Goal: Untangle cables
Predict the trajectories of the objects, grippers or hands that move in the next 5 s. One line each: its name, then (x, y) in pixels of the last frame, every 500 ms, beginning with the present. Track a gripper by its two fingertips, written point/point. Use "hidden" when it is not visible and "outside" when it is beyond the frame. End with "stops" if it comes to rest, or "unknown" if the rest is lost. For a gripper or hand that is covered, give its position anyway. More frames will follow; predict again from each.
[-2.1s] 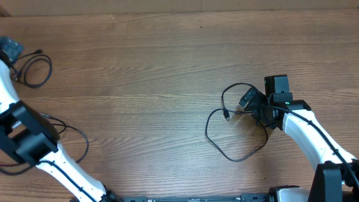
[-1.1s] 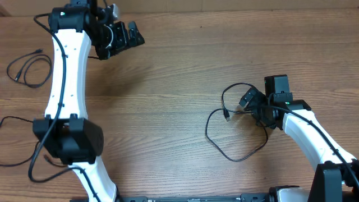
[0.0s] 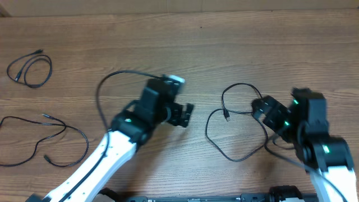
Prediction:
black looped USB cable: (237, 121) (237, 121) (237, 121) (237, 121) (237, 121) (237, 121) (237, 121) (237, 121) (243, 121) (256, 116) (245, 105)
robot's left gripper: (167, 96)/(192, 106) (218, 95)/(235, 116) (223, 101)/(239, 121) (224, 101)/(241, 121) (185, 95)/(208, 107) (178, 102)/(201, 113) stops
robot's right gripper: (254, 103)/(276, 119) (271, 118)/(292, 137) (271, 118)/(292, 137) (271, 118)/(292, 137) (272, 112)/(292, 131) (267, 129)/(283, 155) (253, 136)/(265, 154) (252, 142)/(258, 152) (276, 156)/(276, 156) (304, 139)/(304, 139) (267, 99)/(267, 99)

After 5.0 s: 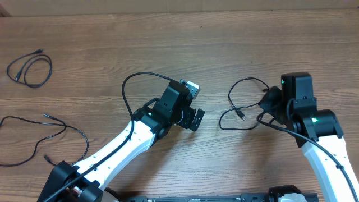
black looped USB cable: (245, 105) (236, 104) (228, 103) (223, 103) (218, 103) (214, 103) stops
robot's left gripper: (178, 101)/(201, 113) (178, 101)/(201, 113) (178, 101)/(201, 113) (178, 101)/(201, 113) (177, 102)/(201, 114) (176, 103)/(200, 115) (176, 103)/(199, 114) (170, 102)/(194, 113) (134, 81)/(164, 84) (121, 86)/(151, 85) (120, 87)/(150, 86)
robot's right gripper: (268, 99)/(268, 99) (245, 91)/(246, 91) (234, 95)/(236, 96) (221, 91)/(234, 94) (215, 91)/(231, 93) (214, 92)/(229, 95) (208, 90)/(231, 96) (213, 88)/(237, 95) (206, 89)/(231, 90) (208, 94)/(233, 96) (215, 94)/(229, 98)

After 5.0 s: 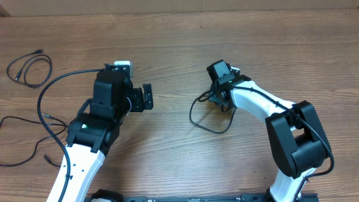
black looped USB cable: (214, 103) (216, 105) (216, 107) (216, 109) (215, 109) (211, 108) (207, 108) (199, 105) (191, 103) (186, 101) (186, 101)
robot's left gripper: (120, 87)/(151, 86) (123, 92)/(151, 91) (124, 95)/(152, 94) (124, 96)/(152, 95) (124, 96)/(152, 95) (124, 96)/(152, 95) (124, 96)/(152, 95) (124, 96)/(152, 95) (125, 91)/(153, 90) (169, 93)/(195, 97) (188, 93)/(212, 98)
robot's right gripper: (216, 94)/(229, 98) (222, 100)/(222, 100) (225, 104)/(226, 104) (224, 117)/(234, 118) (224, 108)/(244, 123) (224, 107)/(236, 123) (229, 112)/(229, 112) (196, 94)/(201, 96) (213, 91)/(235, 101) (256, 90)/(283, 105) (260, 101)/(287, 117)

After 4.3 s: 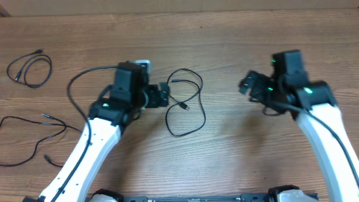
black looped USB cable: (186, 101) (186, 101) (186, 101) (186, 101) hidden (104, 72) (91, 73) (85, 72) (83, 72) stops
robot's left gripper: (144, 90)/(170, 89) (186, 94)/(211, 99) (190, 89)/(212, 93) (199, 87)/(206, 88) (196, 81)/(196, 81) (113, 39)/(113, 39) (77, 36)/(77, 36) (84, 47)/(85, 47) (79, 49)/(90, 48) (70, 41)/(99, 38) (59, 55)/(93, 48)
robot's right gripper: (242, 85)/(267, 99) (260, 101)/(288, 116) (258, 101)/(286, 116) stops

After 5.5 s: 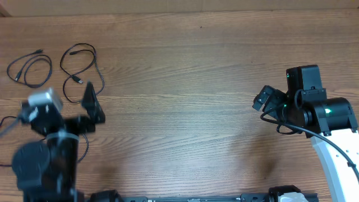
robot's left gripper: (55, 92)/(95, 85) (68, 135)/(107, 131) (74, 146)/(112, 144) (79, 151)/(115, 147) (85, 154)/(119, 151) (99, 131)/(129, 131) (104, 120)/(133, 121) stops

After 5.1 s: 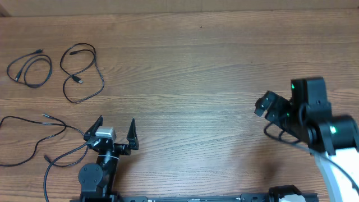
robot's right gripper: (259, 104)/(287, 120) (275, 111)/(300, 122) (294, 123)/(317, 124) (288, 111)/(309, 108) (263, 109)/(282, 111) (259, 111)/(279, 114) (255, 113)/(281, 113) (253, 115)/(284, 110) stops

